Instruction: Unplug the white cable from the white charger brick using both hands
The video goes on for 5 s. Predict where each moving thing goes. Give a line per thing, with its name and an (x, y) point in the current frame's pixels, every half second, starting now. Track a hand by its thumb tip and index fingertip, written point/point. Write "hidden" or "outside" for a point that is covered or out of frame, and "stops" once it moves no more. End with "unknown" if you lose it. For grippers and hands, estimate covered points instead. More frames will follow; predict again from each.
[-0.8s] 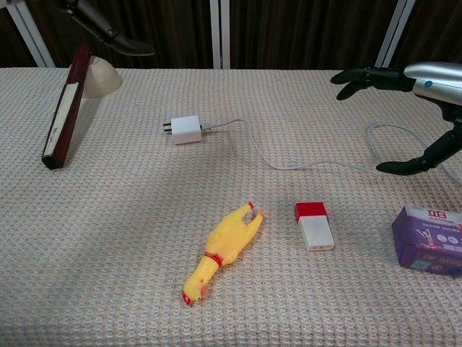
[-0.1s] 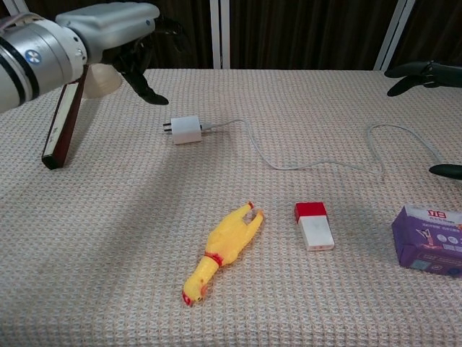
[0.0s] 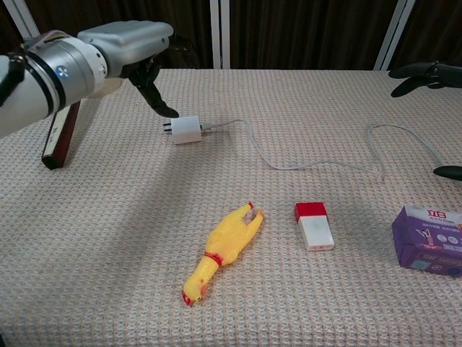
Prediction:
white charger brick: (186, 129) (184, 127) (182, 124) (181, 122) (181, 122) (188, 118) (194, 104) (205, 103) (215, 101) (219, 100) (219, 99)
white USB cable: (339, 163) (338, 163) (337, 162) (336, 162) (336, 162) (337, 165) (333, 172) (336, 178) (339, 179) (340, 179) (335, 181)
left robot hand: (178, 116)/(196, 67) (187, 126)/(199, 84) (185, 133)/(193, 98) (176, 132)/(184, 105) (179, 132)/(185, 111) (186, 128)/(192, 106) (192, 117)/(199, 90) (204, 117)/(210, 88) (214, 115)/(219, 86) (218, 114)/(223, 84) (218, 113)/(223, 84)
right robot hand: (434, 171)/(391, 95) (438, 170)/(397, 96) (437, 170)/(398, 97) (437, 170)/(398, 98) (442, 170)/(404, 97) (440, 142)/(409, 74) (381, 99)/(368, 64) (295, 99)/(293, 80) (250, 107)/(254, 92) (240, 105)/(247, 95) (240, 106)/(246, 97)

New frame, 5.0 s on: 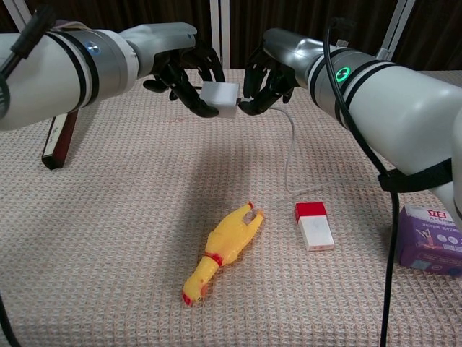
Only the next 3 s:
white charger brick: (219, 99) (216, 99) (198, 104) (167, 110) (141, 101) (124, 95) (125, 94)
white USB cable: (335, 181) (334, 183) (339, 184) (346, 183) (349, 180) stops
left robot hand: (218, 113)/(223, 84) (215, 112)/(220, 83) (196, 117)/(201, 89) (162, 118)/(170, 90) (110, 90)/(117, 59) (2, 80)/(0, 47) outside
right robot hand: (240, 106)/(246, 97) (245, 105)/(252, 98) (263, 104)/(269, 98) (281, 103)/(285, 94) (281, 99)/(278, 75) (349, 71)/(346, 36) outside

